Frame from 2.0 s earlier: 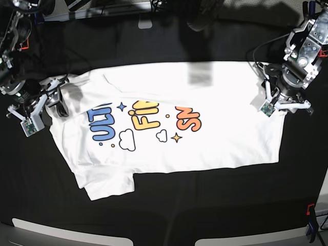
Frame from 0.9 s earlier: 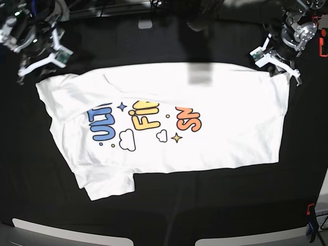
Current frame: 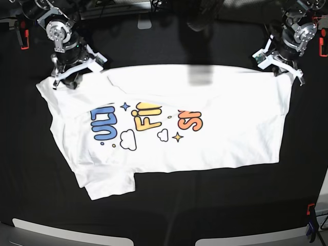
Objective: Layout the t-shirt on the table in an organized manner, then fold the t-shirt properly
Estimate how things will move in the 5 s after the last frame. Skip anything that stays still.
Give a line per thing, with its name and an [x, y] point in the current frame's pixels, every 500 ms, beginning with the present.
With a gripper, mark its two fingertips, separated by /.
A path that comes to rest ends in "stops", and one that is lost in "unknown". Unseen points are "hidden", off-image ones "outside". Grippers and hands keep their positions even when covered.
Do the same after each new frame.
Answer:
white printed t-shirt: [165, 122] [166, 117] [167, 99] [166, 93] [164, 88] stops
robot's left gripper: [279, 66]/[278, 65] [281, 62]/[281, 62] [288, 46]/[287, 45] [284, 36]/[284, 36] [286, 36]/[285, 35] [287, 35]/[285, 30] [293, 15]/[290, 10] [304, 33]/[301, 28] [304, 71]/[299, 66] [287, 138]/[280, 133] [285, 174]/[278, 171]
robot's right gripper: [80, 79]/[75, 89] [80, 69]/[80, 69] [66, 54]/[66, 55] [65, 48]/[65, 48] [65, 39]/[65, 39] [65, 34]/[61, 45] [69, 16]/[63, 26] [74, 32]/[67, 43] [70, 73]/[60, 83] [54, 140]/[38, 145] [73, 152]/[56, 155]

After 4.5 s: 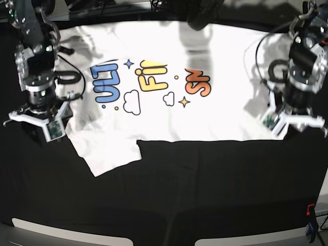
robot's left gripper: [287, 138]/[280, 133] [285, 174]/[278, 171] [300, 178]/[295, 176] [296, 183]/[292, 184] [306, 161]/[303, 162] [315, 154]/[304, 158] [304, 135]/[296, 142] [286, 132]/[278, 138] [280, 128]/[274, 132] [275, 127]/[275, 127] [275, 128]/[275, 128]
robot's right gripper: [54, 140]/[38, 145] [73, 152]/[56, 155] [113, 154]/[96, 160] [113, 152]/[96, 157] [115, 150]/[99, 155] [115, 150]/[99, 155] [114, 147]/[98, 152] [114, 147]/[98, 152] [115, 148]/[98, 153] [115, 148]/[98, 153] [103, 173]/[88, 176]

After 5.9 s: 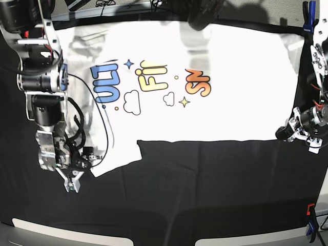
white printed t-shirt: [164, 86] [164, 86] [164, 85] [165, 84] [166, 83] [170, 79] [172, 77] stops
robot's left gripper: [275, 131]/[275, 131] [275, 131]/[275, 131] [275, 131]/[275, 131] [278, 122]/[278, 122] [274, 111]/[273, 111] [268, 117]/[268, 117] [267, 107]/[266, 107] [273, 105]/[273, 104] [270, 108]/[270, 107] stops
robot's right gripper: [95, 156]/[84, 156] [95, 156]/[95, 156] [95, 164]/[95, 164] [103, 164]/[102, 165] [109, 139]/[109, 139] [87, 114]/[87, 114] [60, 100]/[60, 100] [43, 97]/[42, 97] [89, 91]/[76, 100] [79, 87]/[70, 99] [80, 87]/[71, 100]

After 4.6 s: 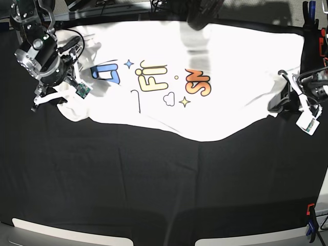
white printed t-shirt: [173, 76] [173, 76] [173, 76] [173, 76] [175, 78] [176, 80] [177, 80] [175, 78] [170, 69] [168, 64] [168, 63]
robot's left gripper: [270, 108]/[270, 107] [270, 108]/[270, 107] [270, 108]/[270, 107] [270, 108]/[270, 108] [274, 123]/[274, 123] [286, 133]/[285, 133] [283, 144]/[283, 144] [274, 123]/[274, 123] [277, 107]/[277, 107] [280, 93]/[280, 93] [282, 86]/[276, 80]
robot's right gripper: [73, 91]/[64, 103] [81, 86]/[72, 98] [78, 92]/[75, 95] [74, 100]/[74, 100] [69, 104]/[69, 104] [69, 104]/[69, 104] [69, 104]/[69, 104] [67, 92]/[66, 93] [51, 81]/[51, 81] [42, 83]/[42, 83] [43, 83]/[42, 83]

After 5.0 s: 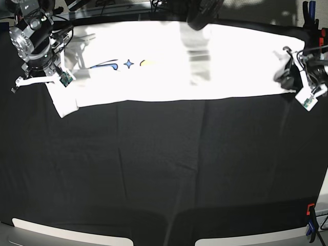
robot's left gripper: [282, 86]/[276, 80] [276, 85]/[270, 79] [256, 79]/[250, 75] [256, 79]/[250, 75] [260, 79]/[254, 74] [305, 100]/[293, 96] [306, 87]/[290, 83] [310, 72]/[299, 73] [305, 72]/[299, 75] [291, 65]/[285, 69] [289, 65]/[284, 68]
robot's right gripper: [43, 83]/[42, 83] [50, 77]/[50, 78] [52, 65]/[52, 65] [56, 60]/[43, 71] [52, 99]/[36, 107] [53, 99]/[37, 107] [70, 92]/[53, 99] [108, 82]/[90, 89] stops

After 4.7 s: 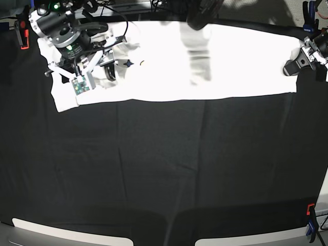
white printed t-shirt: [168, 63] [168, 63] [168, 63] [168, 63] [168, 63] [168, 63] [169, 63] [185, 67] [185, 68] [174, 67] [161, 66]
robot's left gripper: [289, 64]/[284, 67] [288, 65]/[284, 67] [283, 65]/[281, 66] [291, 73]/[291, 73] [291, 70]/[288, 72] [284, 65]/[282, 67] [291, 74]/[291, 74] [310, 92]/[310, 92] [297, 98]/[296, 97] [257, 84]/[257, 84] [199, 70]/[199, 70]
robot's right gripper: [107, 82]/[90, 88] [107, 82]/[90, 88] [107, 82]/[90, 88] [105, 82]/[87, 88] [105, 82]/[87, 88] [105, 82]/[87, 88] [105, 82]/[87, 88] [105, 82]/[87, 88] [103, 104]/[84, 110] [94, 157]/[74, 162] [93, 163]/[72, 168]

